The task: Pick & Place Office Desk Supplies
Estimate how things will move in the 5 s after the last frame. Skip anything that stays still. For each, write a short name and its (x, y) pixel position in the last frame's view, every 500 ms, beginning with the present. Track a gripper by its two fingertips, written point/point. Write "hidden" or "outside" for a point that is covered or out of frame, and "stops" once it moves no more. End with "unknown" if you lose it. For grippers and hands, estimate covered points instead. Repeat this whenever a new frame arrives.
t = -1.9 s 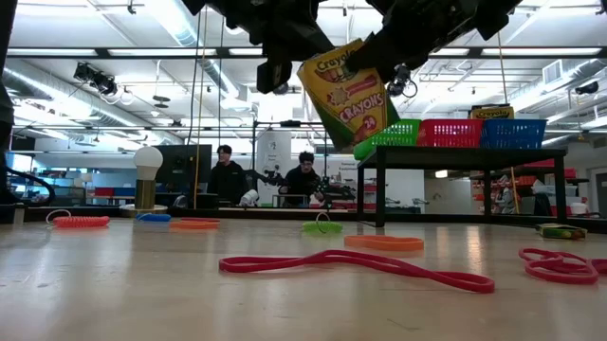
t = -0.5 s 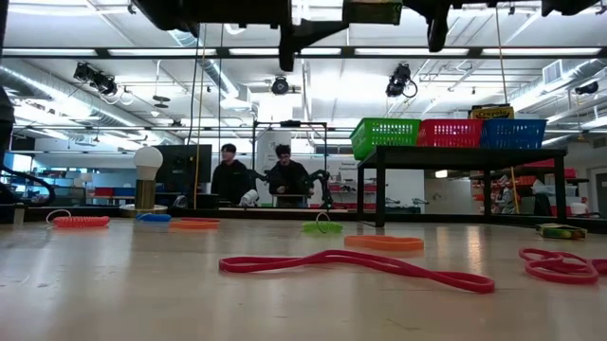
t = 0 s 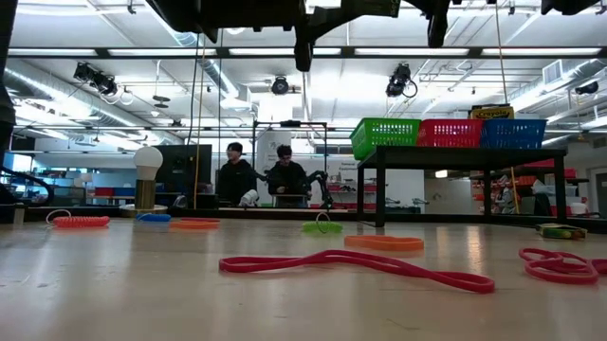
yellow Crayola crayon box: (371, 2) (372, 10) (374, 18) (376, 27) (419, 44) (463, 62) (484, 85) (499, 109) (503, 124) stops
robot's left gripper: (364, 6)/outside (358, 30)/(358, 12) (354, 47)/(356, 31) (354, 49)/(356, 34) (343, 57)/(350, 34) (341, 52)/(346, 33) (342, 49)/(345, 36) (342, 49)/(345, 36) (342, 49)/(345, 36) (342, 50)/(345, 36) (329, 83)/(330, 83)
robot's right gripper: outside outside/(408, 19) outside/(383, 21) (375, 11)/(372, 33) (414, 5)/(412, 15) (459, 42)/(458, 45) (498, 83)/(496, 84) (500, 100)/(498, 100) (497, 103)/(493, 102) (499, 94)/(498, 91) (469, 68)/(469, 69)

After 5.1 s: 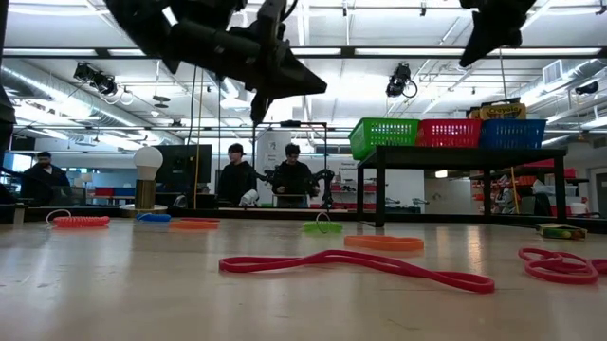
large red rubber band: (566, 266) (566, 266) (566, 266) (566, 266) (541, 233) (499, 177) (470, 146) (451, 132) hidden hidden hidden
robot's left gripper: (326, 87)/(326, 86) (315, 103)/(315, 103) (297, 114)/(297, 112) (297, 114)/(297, 112) (296, 115)/(297, 114) (296, 115)/(297, 114) (296, 114)/(297, 113) (292, 120)/(293, 119) (285, 138)/(286, 137) (267, 141)/(267, 141) (220, 162)/(221, 162)
robot's right gripper: (462, 67)/(463, 67) (448, 78)/(448, 79) (512, 110)/(499, 124) outside/(552, 194) (599, 285)/(553, 268) (555, 254)/(554, 253) (426, 42)/(426, 42) (438, 95)/(439, 95) (440, 131)/(447, 130) (423, 82)/(435, 85) (401, 53)/(402, 54)

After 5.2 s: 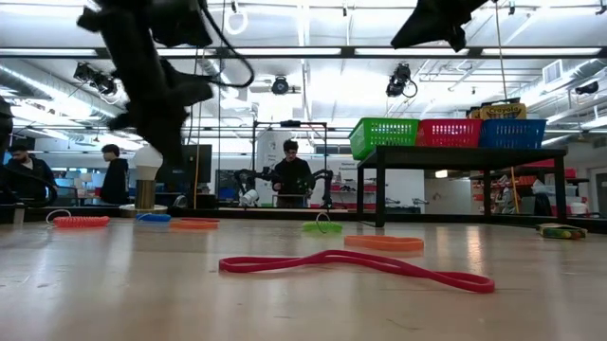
green coil keychain: hidden hidden hidden hidden hidden (225, 177) (303, 95) (335, 62) (341, 70) (348, 77) (381, 55)
robot's left gripper: (184, 167)/(185, 167) (86, 185)/(102, 184) outside/(16, 197) outside (12, 227)/(15, 227) (245, 169)/(246, 168) (311, 63)/(311, 61) (328, 43)/(328, 41) (329, 42)/(329, 40) (325, 41)/(325, 28) (300, 67)/(302, 59)
robot's right gripper: (392, 47)/(393, 48) (391, 48)/(391, 49) (391, 48)/(391, 49) (391, 48)/(391, 48) (391, 46)/(391, 47) (399, 46)/(399, 47) (384, 70)/(385, 80) (343, 57)/(346, 76) (323, 65)/(325, 80) (331, 72)/(331, 75) (376, 69)/(377, 72)

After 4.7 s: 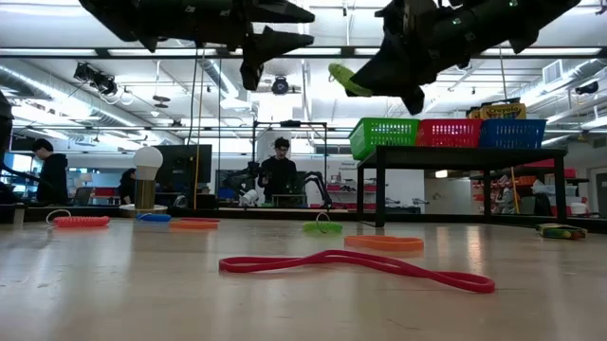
green coil keychain: (350, 81) (389, 65) (393, 122) hidden hidden hidden hidden hidden hidden hidden hidden
orange rubber band: (193, 224) (193, 224) (193, 224) (193, 224) (193, 224) (193, 224) (193, 224) (193, 224) (193, 224) (244, 187) (303, 147)
robot's left gripper: (314, 41)/(315, 21) (294, 92)/(295, 92) (294, 109)/(295, 109) (293, 112)/(294, 111) (292, 115)/(292, 114) (289, 124)/(289, 123) (265, 172)/(265, 171) (199, 211)/(209, 208) (169, 225)/(179, 225) (213, 209)/(213, 209) (294, 140)/(294, 140)
robot's right gripper: (343, 88)/(343, 90) (393, 55)/(394, 56) (391, 119)/(393, 119) (384, 133)/(391, 133) (383, 105)/(392, 106) (383, 96)/(384, 96) (406, 73)/(406, 74) (409, 109)/(409, 109) (408, 107)/(408, 107) (405, 103)/(405, 103) (391, 104)/(393, 108)

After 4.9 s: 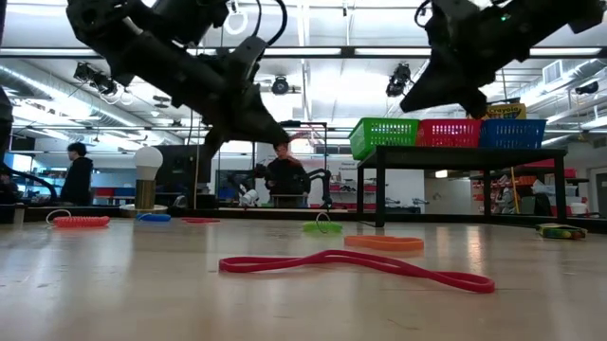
orange rubber band: (295, 149) (338, 142) (357, 126) (396, 98) (427, 75) hidden hidden hidden hidden hidden hidden
robot's left gripper: (287, 143)/(287, 142) (329, 129)/(329, 128) (343, 116)/(344, 115) (323, 81)/(326, 72) (301, 107)/(302, 107) (299, 113)/(300, 113) (299, 114)/(300, 113) (299, 115)/(299, 115) (297, 122)/(297, 121) stops
robot's right gripper: (401, 107)/(402, 108) (353, 116)/(361, 131) (352, 127)/(355, 132) (390, 90)/(390, 91) (427, 81)/(428, 81) (431, 132)/(433, 131) (428, 128)/(443, 126) (422, 82)/(426, 85) (604, 122)/(594, 126) outside outside

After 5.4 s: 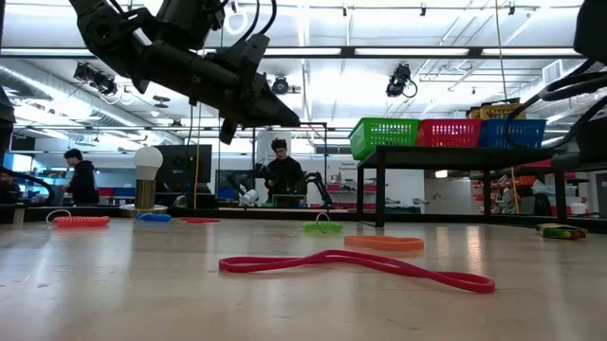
large red rubber band: hidden hidden hidden (450, 79) (411, 59) (438, 106) hidden hidden hidden hidden hidden
robot's right gripper: outside outside (549, 88)/(549, 88) (453, 44)/(453, 44) (414, 23)/(414, 23) (438, 70)/(439, 70) (437, 110)/(441, 109) (433, 101)/(446, 101) (413, 66)/(414, 67) (384, 39)/(385, 39) (378, 14)/(378, 14)

